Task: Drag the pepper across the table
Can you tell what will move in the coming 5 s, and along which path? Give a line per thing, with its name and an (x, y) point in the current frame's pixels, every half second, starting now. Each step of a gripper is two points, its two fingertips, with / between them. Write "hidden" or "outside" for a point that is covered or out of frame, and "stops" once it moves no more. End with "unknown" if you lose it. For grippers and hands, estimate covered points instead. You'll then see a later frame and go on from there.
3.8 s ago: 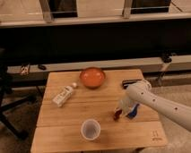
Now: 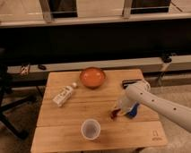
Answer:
red pepper: (115, 114) (115, 114) (115, 114) (115, 114) (112, 113) (108, 113) (108, 113) (112, 114) (114, 115) (115, 116) (116, 118)
robot's right gripper: (116, 121)/(115, 120) (117, 121)/(116, 120) (117, 121)/(116, 120) (116, 121)/(115, 120) (115, 120)/(114, 120) (108, 120)/(107, 119) (108, 119)/(107, 119) (113, 120)/(112, 119) (115, 122)/(114, 121) (116, 123)/(115, 122) (117, 124)/(116, 124)

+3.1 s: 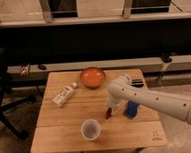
red pepper: (109, 113) (113, 114) (114, 115) (115, 117) (116, 118) (115, 118) (115, 118) (116, 119) (118, 119) (120, 119) (122, 120)
robot's right gripper: (109, 120)/(108, 119) (114, 120)/(113, 119) (115, 122)/(114, 121) (116, 123)/(115, 122) (117, 125)/(116, 124) (116, 125)/(115, 124) (116, 125)/(115, 124) (118, 126)/(116, 125) (119, 126)/(118, 125) (121, 126)/(120, 125) (123, 127)/(122, 126)

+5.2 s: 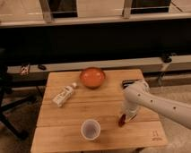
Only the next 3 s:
red pepper: (122, 120) (122, 120) (124, 121) (125, 122) (129, 123) (134, 124) (135, 125)
robot's right gripper: (123, 127)/(122, 126) (124, 127)/(123, 126) (126, 128)/(125, 128) (128, 130)/(127, 129) (128, 130)/(127, 129) (136, 132)/(135, 131) (138, 132)/(137, 131)

